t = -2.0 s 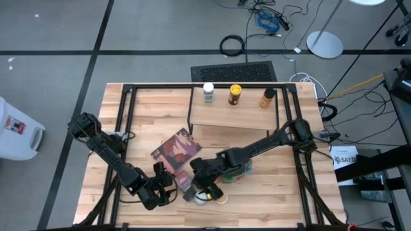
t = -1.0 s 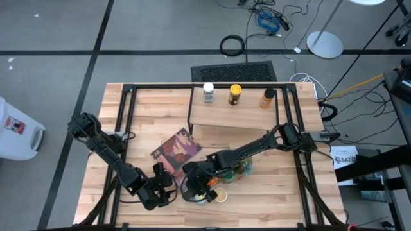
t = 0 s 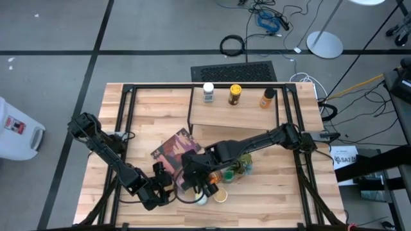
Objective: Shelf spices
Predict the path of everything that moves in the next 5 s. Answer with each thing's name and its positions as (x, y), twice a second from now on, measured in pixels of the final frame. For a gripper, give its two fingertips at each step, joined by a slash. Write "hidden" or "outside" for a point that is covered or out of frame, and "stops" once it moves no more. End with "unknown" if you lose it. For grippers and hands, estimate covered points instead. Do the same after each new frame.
dark square spice jar: (187, 185) (194, 163) (205, 129) (214, 112) (224, 103) (229, 102) (231, 107) (233, 112) (223, 113) (212, 110) (205, 108)
robot's right gripper: (192, 183)/(189, 178) (199, 163)/(197, 157) (215, 128)/(214, 122) (218, 111)/(219, 105) (225, 103)/(226, 97) (243, 96)/(243, 91) (239, 108)/(240, 102) (238, 111)/(238, 106) (229, 113)/(229, 108) (216, 111)/(217, 106) (209, 108)/(209, 103)

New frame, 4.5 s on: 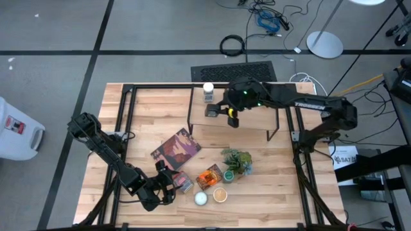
dark square spice jar: (212, 110) (205, 108) (204, 108) (204, 108) (207, 109) stops
robot's left gripper: (180, 173)/(182, 186) (180, 173)/(182, 186) (180, 173)/(182, 186) (180, 173)/(182, 186) (179, 174)/(182, 187) (179, 174)/(182, 187) (179, 174)/(182, 187) (179, 174)/(182, 187) (185, 180)/(186, 194) (193, 185)/(192, 200) (196, 182)/(195, 197)
robot's right gripper: (216, 111)/(217, 106) (209, 108)/(209, 103) (207, 107)/(207, 103) (207, 108)/(207, 102) (207, 108)/(208, 102) (208, 109)/(209, 101) (211, 106)/(212, 97) (222, 121)/(221, 111) (239, 154)/(236, 144) (250, 186)/(248, 176) (246, 204)/(245, 193)

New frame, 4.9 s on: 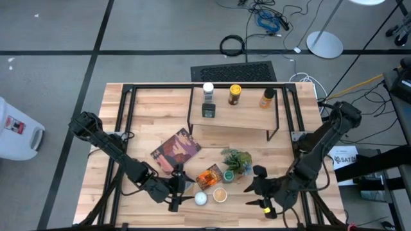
robot's left gripper: (196, 183)/(194, 198) (199, 181)/(198, 196) (204, 180)/(202, 194) (211, 182)/(210, 196) (216, 185)/(214, 199) (218, 186)/(215, 199) (218, 187)/(216, 199) (219, 187)/(217, 198) (218, 188)/(216, 197) (217, 190)/(216, 198) (214, 188)/(212, 196)
robot's right gripper: (247, 203)/(245, 193) (241, 208)/(239, 198) (234, 205)/(234, 196) (229, 201)/(230, 191) (224, 199)/(225, 190) (220, 198)/(221, 188) (220, 199)/(221, 188) (217, 198)/(218, 183) (217, 197)/(218, 184) (217, 198)/(218, 185) (221, 196)/(222, 182)

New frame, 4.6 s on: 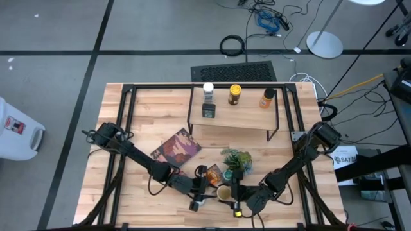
spice jar with tan lid: (222, 192) (227, 188) (231, 184) (236, 172) (243, 148) (249, 124) (249, 110) (246, 101) stops
robot's left gripper: (217, 190)/(215, 198) (214, 187)/(212, 195) (213, 185)/(211, 194) (211, 185)/(210, 193) stops
robot's right gripper: (217, 199)/(218, 186) (222, 196)/(223, 182) (227, 193)/(228, 178) (235, 183)/(235, 169) (243, 161)/(245, 146) (246, 128)/(250, 114) (243, 114)/(248, 102) (240, 103)/(246, 93) stops

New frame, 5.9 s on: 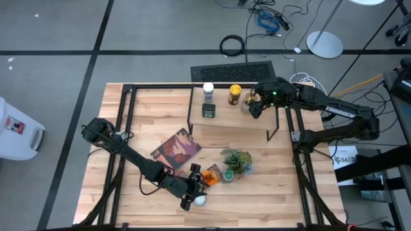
robot's left gripper: (209, 185)/(207, 194) (209, 185)/(207, 194) (209, 185)/(207, 193) (210, 181)/(208, 189) (211, 174)/(211, 182) (215, 170)/(215, 178) (216, 161)/(218, 170) (215, 147)/(220, 155) (211, 140)/(217, 147) (211, 142)/(217, 149) (211, 151)/(216, 159)
robot's right gripper: (246, 101)/(254, 92) (251, 97)/(259, 86) (255, 101)/(260, 89) (256, 115)/(259, 100) (256, 125)/(257, 109) (256, 133)/(256, 116) (258, 135)/(257, 119) (259, 137)/(258, 120) (264, 138)/(262, 122) (264, 139)/(263, 122) (268, 144)/(264, 128)

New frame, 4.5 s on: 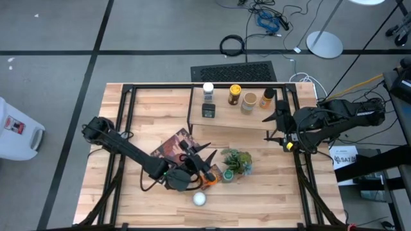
orange and brown spice box: (209, 177) (209, 177) (209, 177) (209, 177) (209, 177) (209, 177) (209, 177) (209, 177) (209, 177) (208, 175) (207, 168)
robot's left gripper: (211, 142)/(217, 149) (211, 152)/(216, 161) (208, 173)/(210, 182) (209, 172)/(209, 181) (207, 169)/(209, 183) (206, 173)/(209, 186) (204, 174)/(208, 187) (205, 175)/(207, 183) (205, 177)/(206, 180) (204, 176)/(205, 179) (202, 172)/(203, 175)
robot's right gripper: (264, 139)/(263, 122) (268, 144)/(265, 129) (274, 151)/(267, 135) (275, 156)/(268, 140) (274, 157)/(267, 141) (274, 157)/(267, 141) (274, 157)/(267, 141) (274, 157)/(267, 141) (274, 157)/(267, 141) (274, 157)/(266, 141) (271, 157)/(264, 142)

